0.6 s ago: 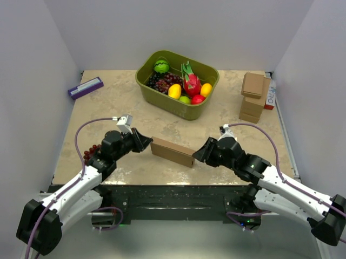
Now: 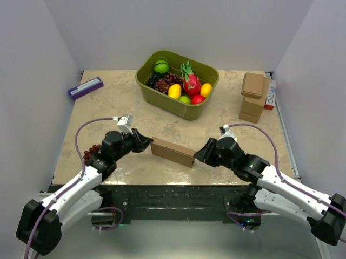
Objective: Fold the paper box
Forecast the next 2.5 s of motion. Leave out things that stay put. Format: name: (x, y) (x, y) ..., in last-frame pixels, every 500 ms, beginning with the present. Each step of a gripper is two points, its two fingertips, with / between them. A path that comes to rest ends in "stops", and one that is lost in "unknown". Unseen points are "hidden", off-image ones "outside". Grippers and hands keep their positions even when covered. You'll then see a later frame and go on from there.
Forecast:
robot's left gripper: (150, 140)/(151, 140) (150, 140)/(151, 140) (150, 140)/(152, 140) (151, 138)/(152, 139) (146, 151)/(151, 152) (139, 144)/(152, 143)
robot's right gripper: (194, 155)/(199, 157) (195, 155)/(196, 155) (195, 155)/(195, 155) (195, 151)/(195, 151) (191, 161)/(197, 161) (187, 154)/(203, 154)

